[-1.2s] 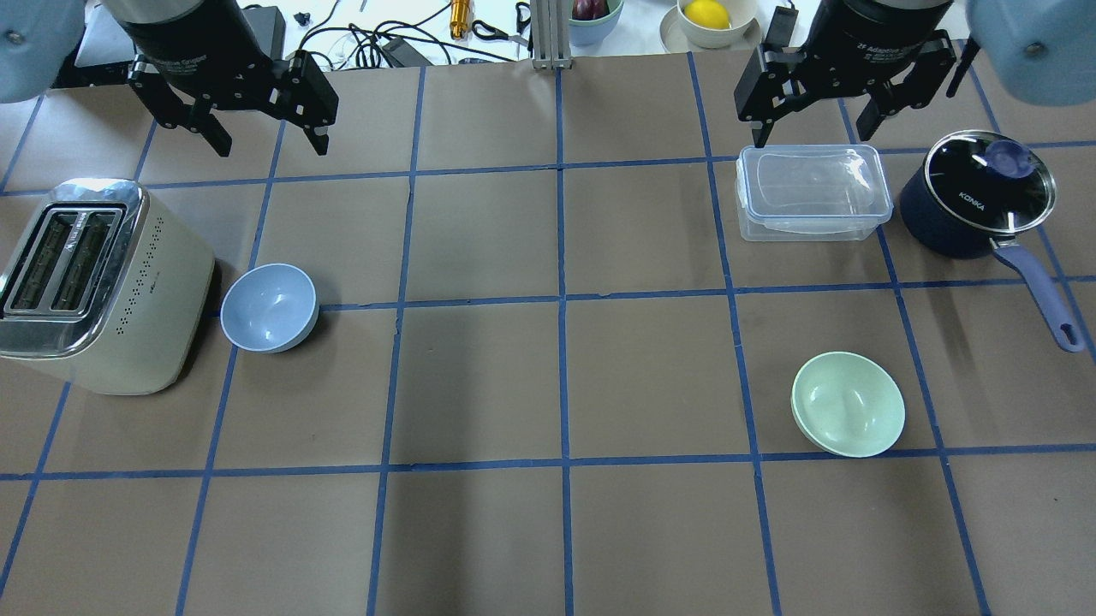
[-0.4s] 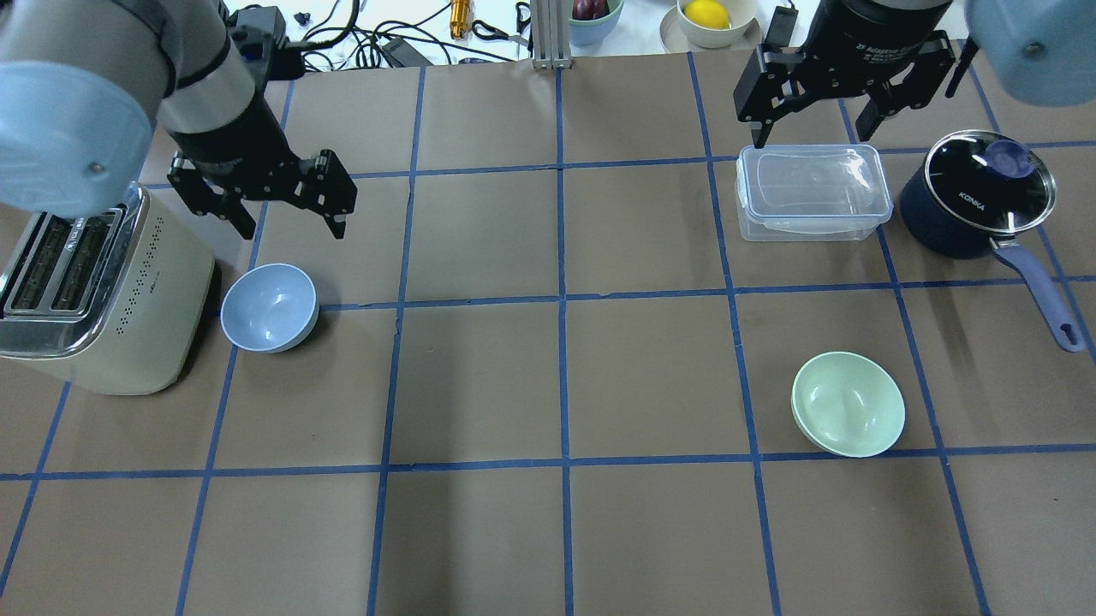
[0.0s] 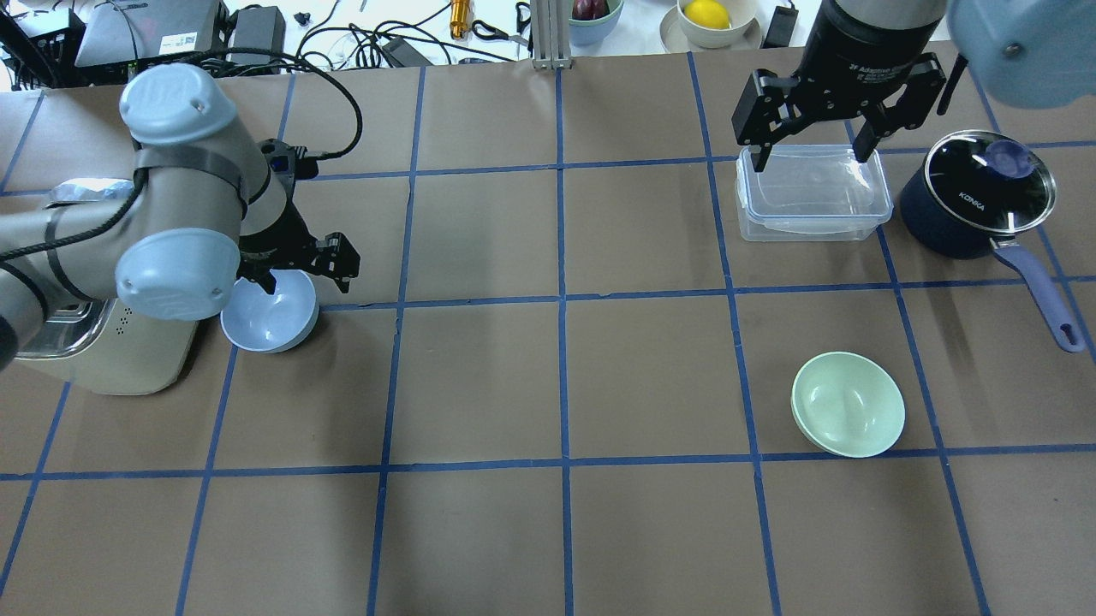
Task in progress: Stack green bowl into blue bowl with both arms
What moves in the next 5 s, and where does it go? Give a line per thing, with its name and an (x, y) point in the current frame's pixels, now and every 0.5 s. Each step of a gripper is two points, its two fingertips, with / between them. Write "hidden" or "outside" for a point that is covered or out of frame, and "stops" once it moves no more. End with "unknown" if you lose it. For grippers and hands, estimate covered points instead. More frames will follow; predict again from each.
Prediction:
blue bowl: (269, 308) (269, 308) (283, 303) (347, 287) (478, 284) (517, 286) (550, 287) stops
green bowl: (848, 404) (848, 404) (848, 404) (848, 404) (849, 404) (855, 407) (855, 400) (826, 349) (693, 274) (574, 245) (549, 259)
robot's left gripper: (278, 287)/(345, 286) (285, 301)/(344, 303) (304, 317)/(321, 319) (392, 288)/(396, 288) (532, 278)/(536, 277) (577, 283)/(582, 282) (540, 241)/(584, 231) (334, 167)/(409, 163) (261, 157)/(343, 159) (287, 172)/(369, 176) (283, 174)/(364, 179)
robot's right gripper: (760, 167)/(853, 159) (774, 234)/(858, 220) (821, 262)/(903, 247) (897, 323)/(971, 307) (890, 382)/(957, 372) (887, 411)/(928, 409) (900, 411)/(905, 411) (874, 359)/(877, 359) (741, 289)/(745, 290) (610, 260)/(614, 261) (593, 280)/(596, 281)

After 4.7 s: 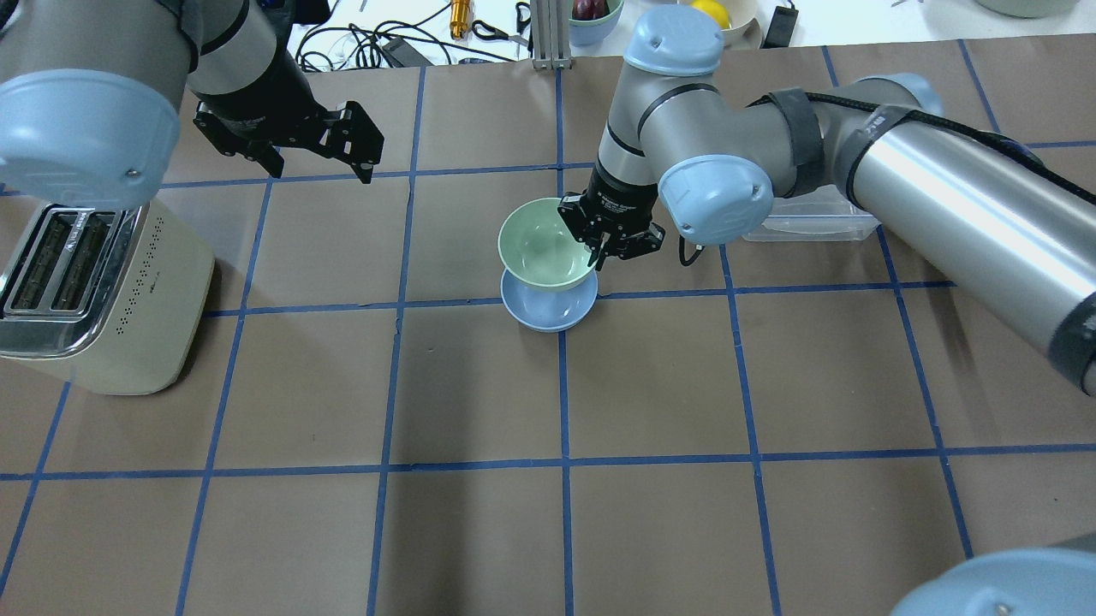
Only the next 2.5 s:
green bowl: (548, 243) (549, 265) (550, 282) stops
robot's right gripper: (597, 263)/(600, 264) (596, 285)/(599, 286) (579, 264)/(617, 277) (608, 191)/(683, 201) (692, 126)/(781, 115) (748, 158)/(838, 142)

